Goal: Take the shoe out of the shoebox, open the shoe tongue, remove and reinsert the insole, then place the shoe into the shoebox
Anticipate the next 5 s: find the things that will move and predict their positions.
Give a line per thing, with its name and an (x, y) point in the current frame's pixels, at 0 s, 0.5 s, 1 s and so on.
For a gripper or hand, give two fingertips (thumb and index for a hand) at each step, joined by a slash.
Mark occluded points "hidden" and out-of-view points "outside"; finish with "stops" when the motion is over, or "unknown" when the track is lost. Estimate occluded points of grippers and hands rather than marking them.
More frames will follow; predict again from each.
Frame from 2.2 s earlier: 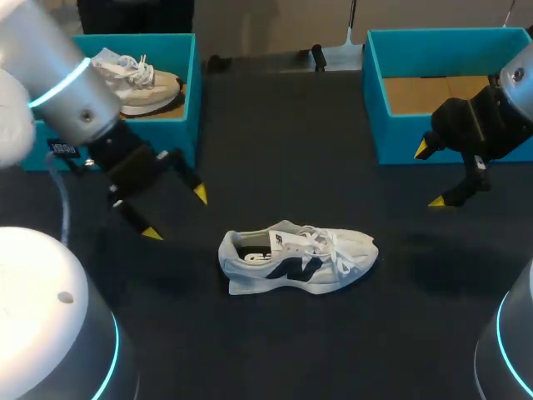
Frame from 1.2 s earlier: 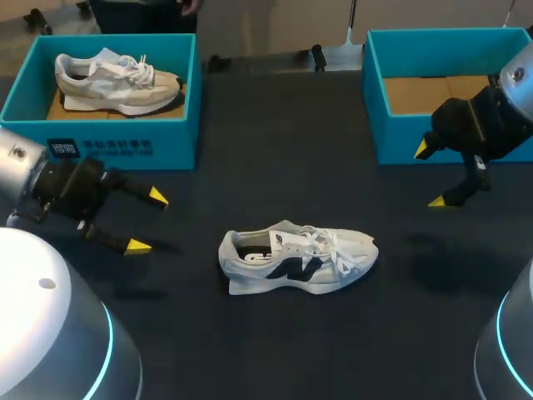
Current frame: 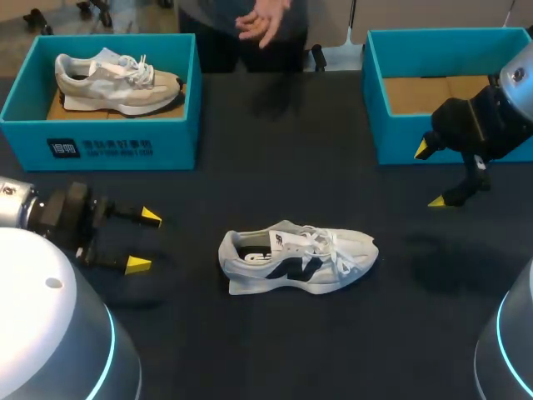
white sneaker with black logo: (297, 259) (297, 259) (297, 259) (297, 259) (297, 259) (297, 259) (297, 259) (297, 259) (295, 258) (291, 256) (286, 255)
black insole: (293, 261) (293, 261) (293, 261) (293, 261) (293, 261) (293, 261) (293, 261) (293, 261) (291, 259) (287, 258) (282, 257)
human hand: (261, 47)/(239, 38) (248, 12)/(234, 7) outside outside outside outside outside outside outside outside outside
robot's left gripper: (159, 226)/(150, 263) (166, 240)/(159, 279) (169, 243)/(163, 281) (186, 243)/(181, 282) (206, 241)/(205, 280) (222, 243)/(223, 279) (237, 249)/(236, 285) (247, 248)/(247, 285) (251, 250)/(250, 283) (242, 246)/(241, 279) (240, 246)/(239, 279)

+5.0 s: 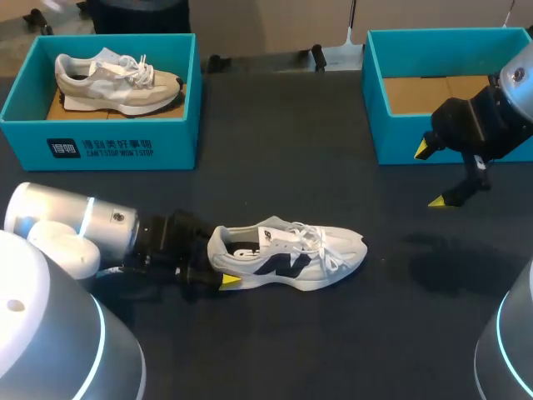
robot's right gripper: (433, 205)/(421, 162) (431, 202)/(421, 159) (386, 195)/(400, 157) (343, 184)/(378, 159) (290, 187)/(334, 175) (260, 199)/(307, 187) (257, 199)/(304, 185) (262, 224)/(311, 221) (252, 232)/(298, 226) (254, 248)/(298, 238) (272, 251)/(313, 237)

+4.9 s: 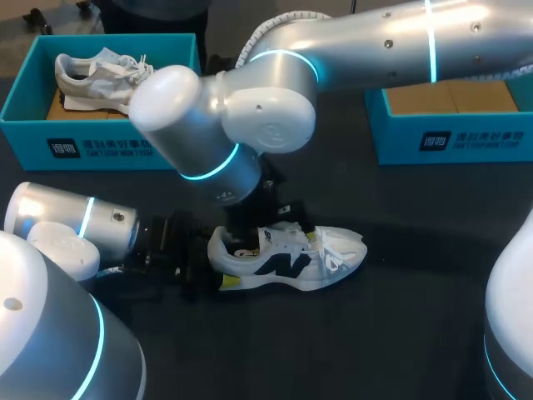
robot's right gripper: (268, 252)/(309, 240) (282, 242)/(306, 235) (306, 232)/(314, 230) (341, 234)/(342, 234) (357, 243)/(362, 243) (361, 248)/(371, 246) (344, 251)/(385, 247) (336, 231)/(381, 219) (304, 207)/(342, 174) (274, 206)/(289, 170) (275, 193)/(275, 191)

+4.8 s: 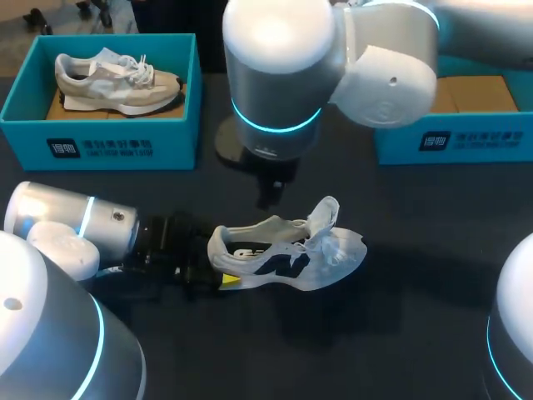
robot's right gripper: (274, 200)/(279, 184) (275, 192)/(275, 192) (270, 206)/(270, 206) (266, 209)/(266, 209) (264, 233)/(264, 233) (269, 249)/(269, 249) (271, 252)/(271, 251) (269, 255)/(267, 236) (265, 265)/(264, 254) (270, 263)/(270, 260) (279, 242)/(279, 239)

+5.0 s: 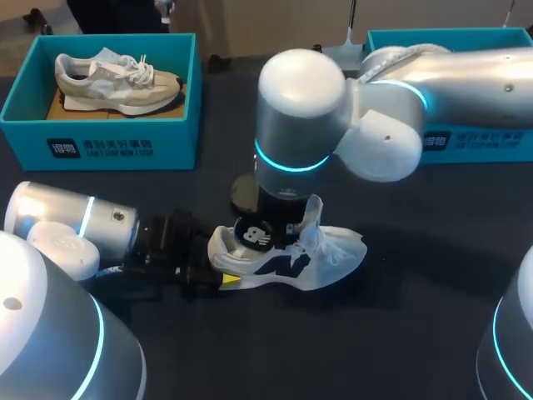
black insole: (285, 249) (281, 248) (281, 248) (281, 248) (281, 248) (280, 248) (278, 244) (278, 243) (277, 243) (269, 241) (264, 239)
robot's right gripper: (279, 242)/(279, 239) (269, 224)/(269, 224) (259, 231)/(259, 224) (253, 233)/(251, 218) (254, 233)/(251, 223) (248, 227)/(248, 226) (243, 219)/(243, 218) (248, 218)/(247, 217) (254, 219)/(253, 219) (240, 213)/(239, 212) (231, 217)/(226, 212)

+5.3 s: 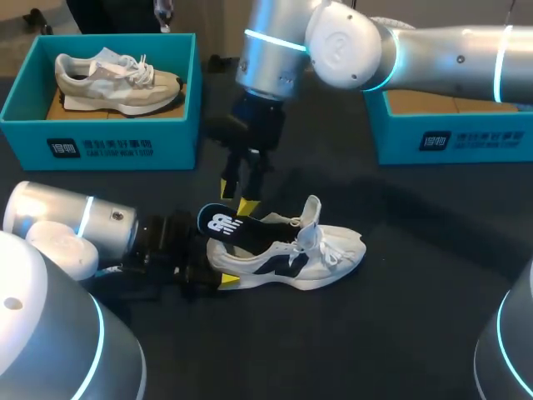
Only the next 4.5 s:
black insole: (263, 238) (263, 238) (263, 238) (264, 239) (264, 239) (263, 239) (263, 238) (255, 222) (247, 206) (240, 180)
robot's right gripper: (241, 216)/(228, 202) (256, 221)/(239, 198) (262, 226)/(250, 211) (257, 232)/(250, 222) (255, 238)/(251, 232) (250, 239)/(245, 233) (243, 241)/(239, 236) (238, 237)/(238, 237) (229, 210)/(228, 210) (215, 169)/(215, 169)

